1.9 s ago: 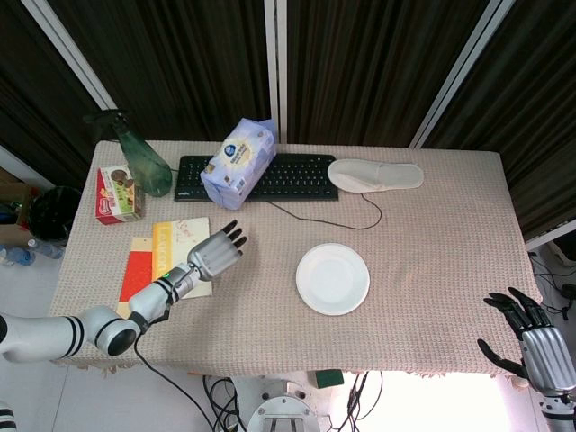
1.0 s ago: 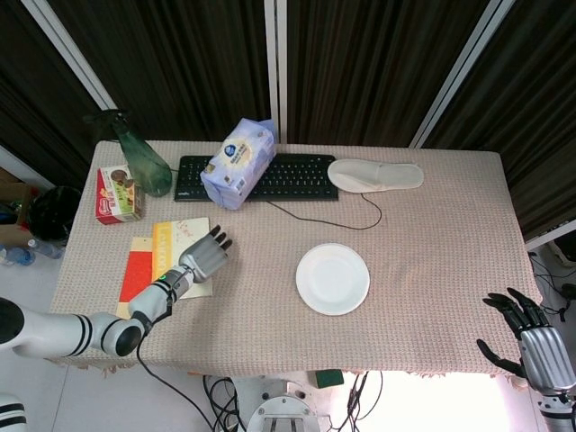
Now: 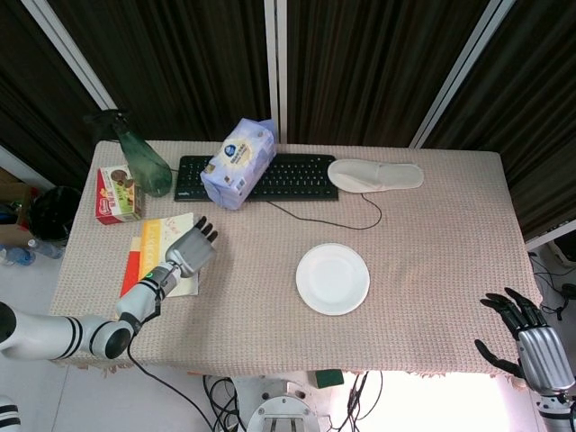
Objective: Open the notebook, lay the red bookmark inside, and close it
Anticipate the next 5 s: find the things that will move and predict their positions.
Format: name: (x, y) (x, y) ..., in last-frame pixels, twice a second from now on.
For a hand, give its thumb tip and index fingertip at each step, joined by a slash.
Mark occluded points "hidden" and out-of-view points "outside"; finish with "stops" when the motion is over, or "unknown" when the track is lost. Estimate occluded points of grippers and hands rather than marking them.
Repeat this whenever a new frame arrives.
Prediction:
yellow-covered notebook: (169, 257) (167, 255) (189, 252) (232, 257) (252, 258) (242, 255) (224, 251) stops
left robot hand: (199, 251)/(218, 233) (193, 248)/(213, 230) (207, 246)/(229, 226) (246, 251)/(271, 232) (251, 248)/(270, 227) (220, 248)/(227, 230) (185, 252)/(192, 234) (181, 251)/(191, 235) (167, 252)/(182, 231) (192, 254)/(209, 234) (199, 255)/(215, 235)

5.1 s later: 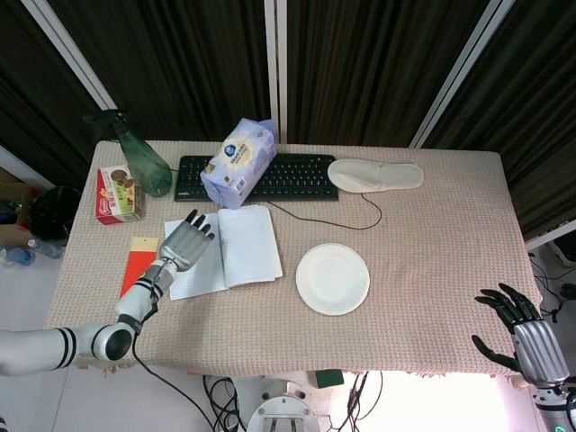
red bookmark: (138, 277) (138, 277) (138, 277) (138, 277) (138, 277) (138, 277) (127, 277) (116, 277) stops
left robot hand: (198, 256)/(214, 235) (219, 268)/(238, 251) (210, 270)/(228, 253) (164, 266)/(177, 252) (145, 276)/(160, 261) (146, 279)/(162, 263) (130, 276)/(146, 258) (109, 273)/(127, 248) (106, 288)/(131, 251) (104, 292)/(127, 254) (104, 293)/(130, 259)
right robot hand: (472, 336)/(474, 298) (472, 337)/(475, 299) (472, 335)/(475, 297) (465, 333)/(467, 296) (463, 332)/(464, 295) (463, 333)/(465, 295) (463, 333)/(465, 295) (462, 333)/(463, 295) (459, 334)/(460, 296) (458, 336)/(459, 299) (455, 336)/(455, 300)

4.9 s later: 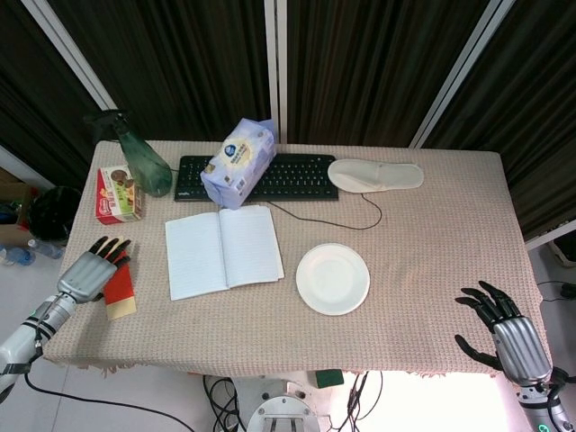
red bookmark: (116, 277) (116, 280) (115, 281) (119, 277) (127, 271) (128, 269) (146, 264) (191, 254) (222, 237) (231, 234) (235, 241)
left robot hand: (104, 293)/(130, 258) (104, 293)/(129, 261) (105, 292)/(129, 262) (113, 283)/(132, 258) (128, 273)/(142, 256) (135, 268)/(146, 254) (156, 259)/(165, 247) (203, 245)/(211, 238) (226, 231)/(231, 226) (235, 233)/(240, 228) (231, 238)/(236, 231)
right robot hand: (455, 336)/(455, 300) (456, 336)/(456, 300) (456, 335)/(456, 299) (456, 334)/(456, 298) (459, 334)/(460, 298) (460, 334)/(461, 298) (459, 334)/(461, 298) (464, 335)/(467, 299) stops

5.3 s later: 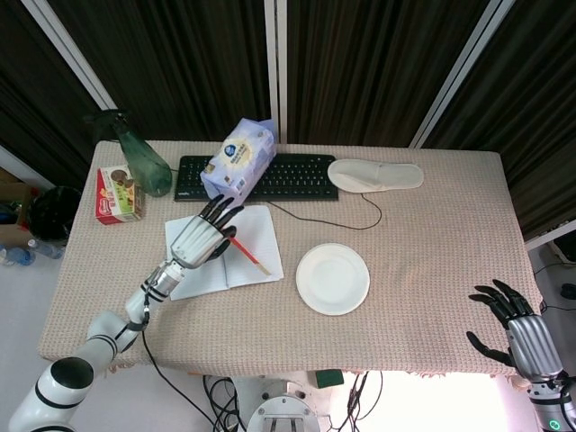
red bookmark: (238, 246) (238, 248) (238, 248) (238, 249) (237, 250) (231, 251) (214, 253) (203, 255) stops
left robot hand: (229, 241)/(234, 233) (203, 239)/(212, 227) (211, 239)/(224, 226) (245, 245)/(256, 233) (251, 254)/(260, 243) (246, 256)/(254, 244) (228, 258)/(236, 245) (216, 258)/(223, 246) (219, 264)/(226, 246) (234, 302)/(246, 253) (221, 300)/(240, 254)

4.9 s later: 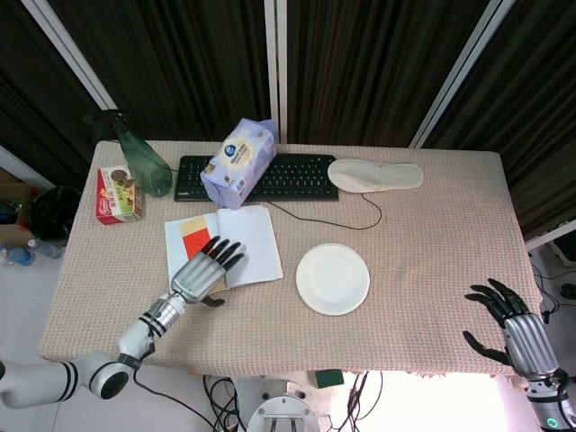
red bookmark: (203, 255) (202, 254) (196, 251) (191, 247) (191, 247) (191, 247) (195, 249) stops
left robot hand: (224, 301)/(244, 255) (208, 296)/(226, 249) (195, 293)/(213, 247) (177, 291)/(195, 247) (171, 249)/(179, 229) (170, 242)/(177, 229) (179, 247)/(186, 234) (183, 247)/(190, 235) (175, 260)/(183, 247) (183, 270)/(191, 256) (183, 271)/(191, 257)

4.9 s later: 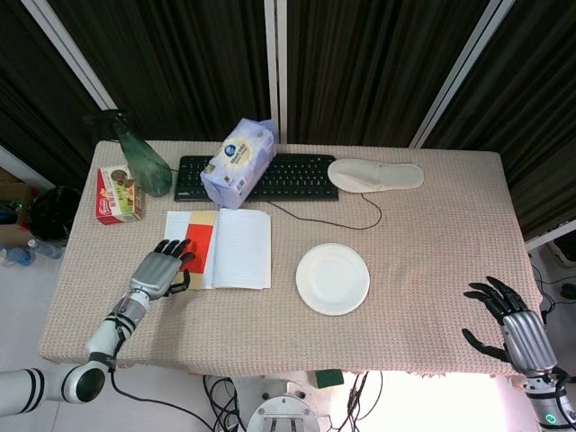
left robot hand: (186, 270)/(194, 256) (172, 274)/(179, 261) (181, 276)/(189, 262) (192, 277)/(199, 259) (241, 291)/(245, 250) (250, 289)/(267, 247) (248, 285)/(268, 246) (251, 282)/(267, 248) (246, 280)/(259, 252) (236, 281)/(248, 253) (237, 294)/(249, 266)

